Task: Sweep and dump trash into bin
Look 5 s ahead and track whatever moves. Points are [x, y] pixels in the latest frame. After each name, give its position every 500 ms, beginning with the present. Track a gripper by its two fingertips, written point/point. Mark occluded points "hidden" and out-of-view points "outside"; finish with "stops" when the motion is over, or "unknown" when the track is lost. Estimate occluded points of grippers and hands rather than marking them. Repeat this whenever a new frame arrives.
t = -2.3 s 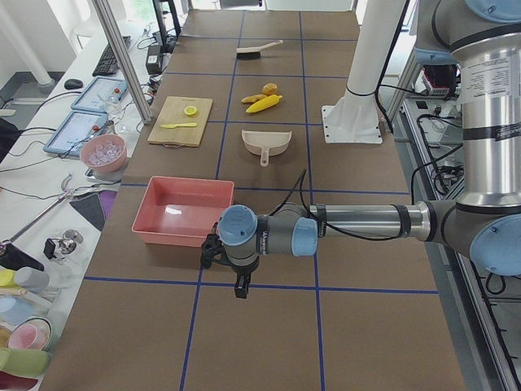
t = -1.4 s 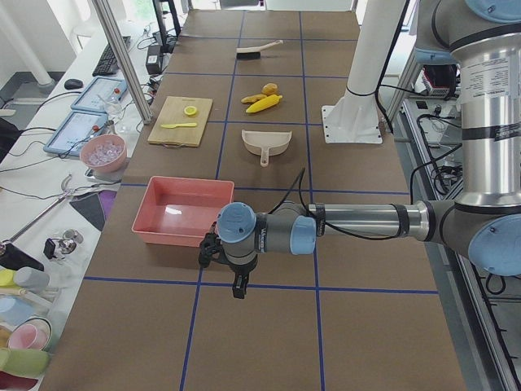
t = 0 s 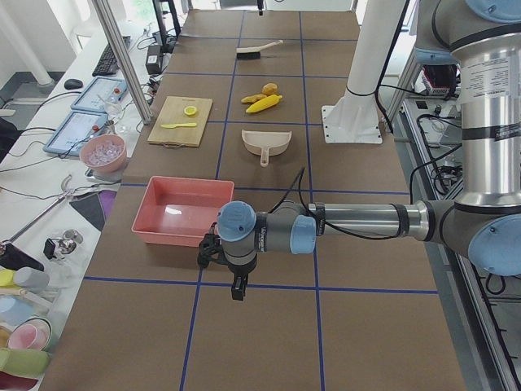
beige hand brush with black bristles: [254, 51] [254, 51] [254, 51] [252, 50] [251, 47] [249, 45] [245, 41] [245, 38] [248, 36] [251, 33] [257, 42]
robot's left gripper: [242, 293]/[248, 264] [242, 292]/[249, 263] [241, 292]/[248, 263] [239, 290]/[246, 261] [235, 257]/[243, 230] [219, 193]/[231, 172] [214, 149]/[231, 134] [239, 130]/[259, 121] [234, 137]/[256, 134] [237, 143]/[259, 142] [249, 147]/[270, 146]
robot's right gripper: [262, 26]/[263, 20] [264, 41]/[264, 34] [269, 52]/[268, 44] [273, 55]/[272, 47] [273, 55]/[272, 53] [269, 52]/[269, 49] [263, 47]/[262, 45] [262, 46]/[262, 44] [260, 45]/[260, 43] [272, 40]/[272, 39] [279, 40]/[280, 40]

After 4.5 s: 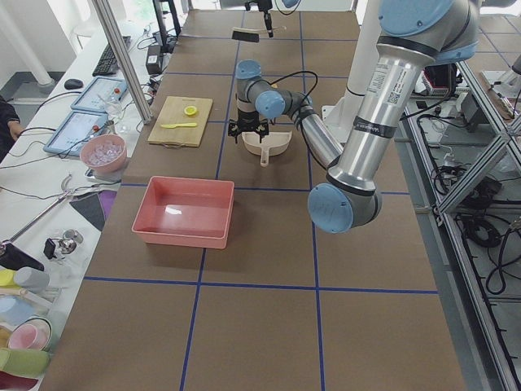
beige hand brush with black bristles: [251, 33] [258, 42] [264, 51] [270, 62] [274, 72] [274, 79] [274, 87] [273, 90] [272, 90] [273, 93] [274, 97]
beige dustpan: [266, 143] [266, 143] [266, 143] [266, 143] [265, 142] [263, 140] [261, 137] [258, 133] [259, 130] [262, 129] [263, 127]
yellow corn cob: hidden hidden [265, 103] [265, 103] [265, 103] hidden hidden [269, 115] stops
robot's left gripper: [237, 143]/[259, 142] [250, 147]/[270, 147] [251, 155]/[272, 154] [257, 157]/[277, 156] [256, 159]/[275, 159] [262, 159]/[269, 159] [258, 152]/[265, 152] [252, 143]/[259, 142] [258, 143]/[264, 142] [261, 140]/[268, 139] [261, 138]/[267, 137]
robot's right gripper: [272, 40]/[272, 39] [280, 41]/[280, 40] [285, 60]/[286, 59] [291, 71]/[291, 71] [296, 75]/[296, 74] [301, 80]/[301, 79] [298, 88]/[297, 87] [294, 93]/[294, 92] stops

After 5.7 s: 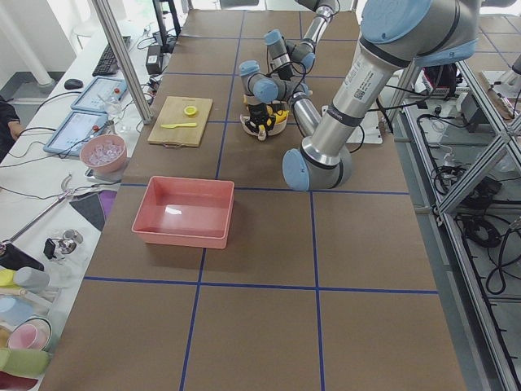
beige hand brush with black bristles: [275, 103] [275, 106] [271, 97] [267, 87] [263, 78] [261, 77] [261, 78] [256, 83] [255, 90] [255, 94] [254, 89]
robot's right gripper: [298, 108]/[298, 107] [297, 114]/[297, 113] [297, 113]/[298, 112] [295, 98]/[295, 96] [281, 80]/[283, 79] [278, 76]/[279, 75] [280, 80]/[279, 79] [277, 84]/[277, 83] [274, 91]/[274, 90] [279, 99]/[278, 97] [278, 96]/[277, 95]

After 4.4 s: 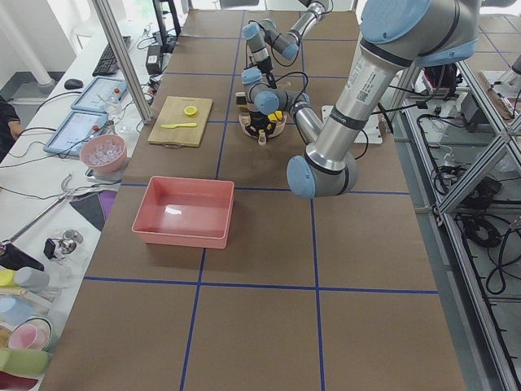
beige hand brush with black bristles: [256, 95] [254, 91] [254, 87] [259, 93] [264, 99] [266, 104] [264, 105] [262, 103] [260, 96] stops
robot's right gripper: [277, 97]/[277, 96] [279, 99]/[279, 98] [277, 89]/[277, 87] [292, 95]/[292, 93] [295, 100]/[295, 98] [291, 106]/[291, 104] [288, 110]/[288, 108] [287, 107]/[287, 106] [283, 98]/[284, 97] [282, 94]/[282, 92] [282, 94]/[283, 92]

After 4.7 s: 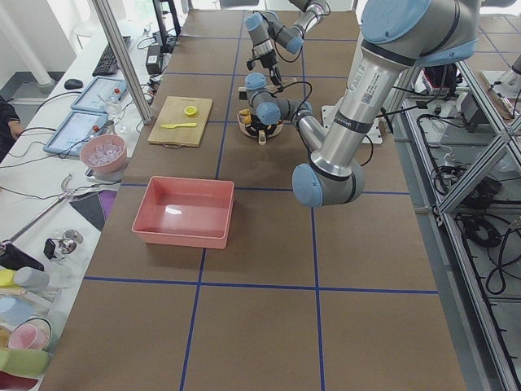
beige hand brush with black bristles: [258, 90] [261, 96] [264, 101] [263, 105] [261, 108] [260, 103] [256, 89] [251, 74] [245, 59] [248, 54] [252, 51]
beige dustpan: [260, 125] [260, 126] [260, 126] [260, 126] [260, 126] [259, 123] [256, 119] [252, 111] [247, 100] [239, 91] [218, 99]
yellow corn cob: [263, 123] [263, 124] [262, 125] [262, 125] [262, 124] [261, 123] hidden hidden hidden [246, 93] [230, 95]
brown potato: hidden hidden hidden hidden hidden hidden hidden [246, 108] [242, 99] [236, 91] [216, 98]
tan ginger root: [249, 116] [249, 117] [249, 117] [249, 119] [249, 119] [248, 116] [245, 111] [243, 103] [239, 91] [231, 83] [210, 88]
robot's left gripper: [259, 140]/[266, 140] [259, 141]/[266, 141] [260, 142]/[266, 141] [259, 142]/[266, 142] [259, 141]/[266, 140] [258, 137]/[265, 136] [257, 134]/[263, 133] [255, 126]/[261, 126] [254, 119]/[260, 118] [245, 111]/[252, 110] [223, 109]/[230, 107]
robot's right gripper: [282, 93]/[282, 92] [284, 95]/[284, 94] [287, 100]/[286, 98] [285, 106]/[285, 104] [284, 108]/[284, 106] [284, 106]/[284, 104] [279, 92]/[279, 90] [273, 77]/[274, 76] [265, 65]/[265, 63] [268, 58]/[269, 56] [271, 52]/[271, 50]

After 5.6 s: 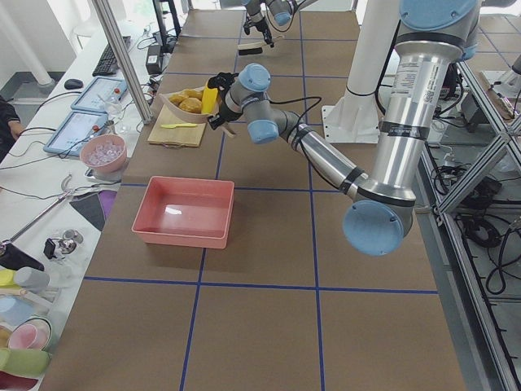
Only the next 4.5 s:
beige dustpan: [192, 108] [191, 131] [190, 153] [191, 175] [195, 195] [194, 201] [193, 207] [195, 211] [202, 214] [207, 217]
yellow corn cob: [209, 98] [208, 119] [207, 141] [208, 162] [210, 180] [207, 184] [203, 188] [200, 192] [191, 203] [183, 211]
brown potato: [190, 106] [190, 129] [189, 152] [190, 174] [194, 193] [190, 199] [186, 205] [184, 210] [182, 220] [181, 227]
tan ginger root: [184, 96] [182, 120] [180, 143] [181, 166] [185, 185] [181, 193] [177, 201] stops
robot's left gripper: [213, 127]/[220, 125] [214, 145]/[221, 141] [219, 167]/[226, 161] [222, 190]/[229, 184] [227, 208]/[234, 202] [224, 218]/[230, 211] [219, 216]/[226, 209] [224, 215]/[230, 208] [232, 217]/[239, 210] [235, 219]/[242, 212]
robot's right gripper: [274, 50]/[274, 48] [274, 50]/[274, 47] [271, 52]/[271, 49] [270, 53]/[270, 50] [269, 54]/[269, 51] [267, 55]/[267, 52] [265, 56]/[265, 48] [258, 44]/[259, 36] [255, 18]/[255, 10] [264, 9]/[264, 2]

